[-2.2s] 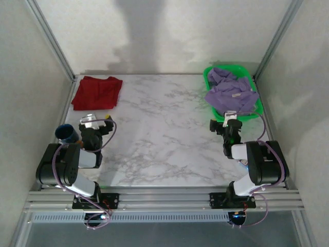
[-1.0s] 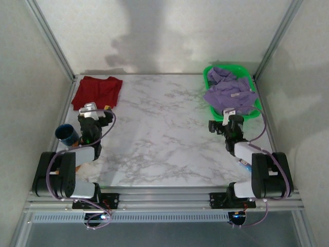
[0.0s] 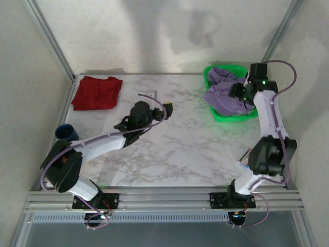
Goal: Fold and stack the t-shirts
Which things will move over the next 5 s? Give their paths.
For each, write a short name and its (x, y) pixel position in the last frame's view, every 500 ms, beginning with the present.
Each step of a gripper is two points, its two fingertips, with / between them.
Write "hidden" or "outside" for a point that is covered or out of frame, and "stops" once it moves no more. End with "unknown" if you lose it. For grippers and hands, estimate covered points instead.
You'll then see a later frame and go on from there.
purple t-shirt with white print: (231, 97) (231, 97) (231, 97) (227, 98) (215, 99) (213, 108) (210, 116) (208, 121) (202, 112) (174, 114) (154, 120)
robot's left gripper: (152, 101)/(169, 103) (165, 107)/(182, 107) (164, 109)/(181, 109) (152, 102)/(169, 100) (121, 90)/(137, 84) (128, 111)/(143, 106) (164, 130)/(175, 130) (171, 130)/(181, 132) (176, 127)/(176, 127) (125, 91)/(126, 91) (118, 130)/(118, 130)
robot's right gripper: (233, 94)/(245, 99) (238, 95)/(247, 97) (239, 100)/(240, 101) (237, 88)/(237, 88) (197, 101)/(197, 101) (176, 132)/(188, 132) (206, 115)/(219, 119) (216, 120)/(229, 125) (221, 118)/(234, 124) (225, 112)/(238, 118) (209, 113)/(220, 118)

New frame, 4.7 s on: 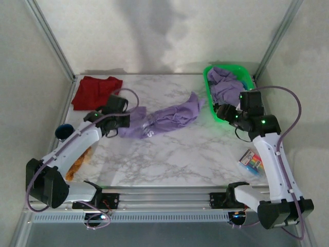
purple t-shirt with white print: (158, 119) (151, 121) (146, 122) (146, 124) (146, 130) (146, 136) stops
robot's left gripper: (122, 118)/(122, 118) (114, 128)/(115, 128) (103, 123)/(103, 123) (105, 115)/(105, 115) (96, 89)/(96, 89) (95, 131)/(107, 124) (104, 115)/(114, 111) (100, 102)/(107, 99) (104, 101)/(108, 100) (107, 102)/(109, 102) (107, 100)/(107, 100)
robot's right gripper: (222, 112)/(234, 119) (197, 109)/(207, 112) (181, 105)/(191, 108) (184, 109)/(184, 109) (202, 91)/(202, 91) (201, 141)/(214, 145) (200, 132)/(212, 136) (200, 131)/(211, 135) stops

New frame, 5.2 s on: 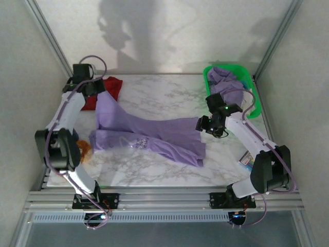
purple t-shirt with white print: (144, 134) (141, 127) (139, 120) (139, 120) (139, 113) (139, 96) (145, 93) (150, 91) (151, 96) (151, 107) (149, 120)
robot's left gripper: (101, 86)/(101, 86) (96, 75)/(96, 75) (97, 78)/(97, 78) (98, 80)/(98, 80) (94, 73)/(94, 73) (84, 44)/(84, 44) (84, 30)/(84, 30) (82, 36)/(82, 36) (77, 38)/(77, 38) (60, 45)/(60, 45) (48, 49)/(48, 48)
robot's right gripper: (200, 129)/(211, 133) (191, 121)/(200, 124) (185, 113)/(190, 114) (184, 113)/(187, 113) (191, 100)/(191, 100) (214, 79)/(214, 79) (218, 63)/(218, 63) (223, 70)/(223, 70) (234, 76)/(234, 76) (245, 91)/(245, 91) (251, 101)/(251, 101)

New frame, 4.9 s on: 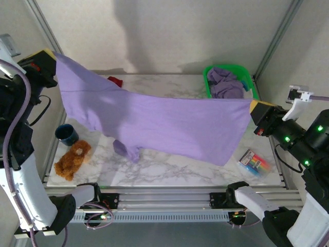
purple t-shirt with white print: (149, 118) (150, 125) (151, 132) (154, 127) (156, 121) stops
robot's left gripper: (50, 49)/(50, 49) (82, 72)/(82, 72) (105, 82)/(105, 82) (118, 70)/(118, 70) (113, 71)/(121, 67) (114, 113)/(123, 110) (124, 146)/(130, 144) (125, 150)/(130, 148) (130, 148)/(130, 148) (130, 148)/(130, 148) (141, 160)/(141, 160)
robot's right gripper: (252, 101)/(253, 101) (218, 99)/(219, 99) (199, 99)/(199, 99) (200, 86)/(200, 86) (200, 79)/(210, 81) (214, 130)/(225, 134) (212, 162)/(220, 168) (211, 157)/(219, 163) (212, 155)/(219, 161) (211, 156)/(216, 159) (214, 158)/(214, 158)

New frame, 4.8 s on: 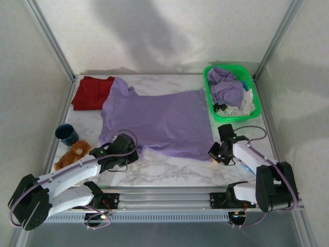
purple t-shirt with white print: (156, 122) (156, 126) (156, 127) (156, 127) (156, 127) (156, 127) (157, 128) (157, 130) (158, 129) (157, 126) (156, 123)
robot's left gripper: (136, 155)/(136, 155) (148, 167)/(148, 167) (139, 159)/(145, 156) (119, 166)/(123, 163) (124, 160)/(128, 158) (126, 162)/(130, 160) (128, 157)/(128, 157) (121, 158)/(121, 158) (112, 148)/(112, 147) (114, 137)/(114, 137) (115, 124)/(115, 124)
robot's right gripper: (213, 158)/(213, 158) (217, 158)/(217, 158) (218, 158)/(218, 158) (218, 157)/(218, 157) (218, 156)/(218, 157) (218, 157)/(218, 157) (219, 157)/(219, 157) (220, 162)/(220, 162) (222, 152)/(222, 152) (219, 143)/(219, 143) (217, 137)/(217, 137)

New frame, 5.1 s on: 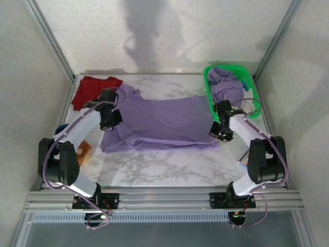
robot's left gripper: (115, 123)/(115, 123) (114, 118)/(114, 118) (111, 117)/(111, 117) (111, 117)/(111, 117) (108, 116)/(117, 113) (115, 128)/(126, 122) (115, 129)/(127, 123) (117, 129)/(127, 123) (126, 111)/(135, 104) (116, 109)/(126, 102) (110, 139)/(121, 131)
robot's right gripper: (217, 137)/(217, 138) (217, 134)/(217, 134) (215, 131)/(215, 131) (216, 128)/(216, 128) (215, 122)/(221, 125) (215, 125)/(220, 128) (200, 127)/(206, 130) (180, 127)/(186, 131) (173, 128)/(179, 132) (168, 128)/(174, 132) (190, 137)/(197, 140)

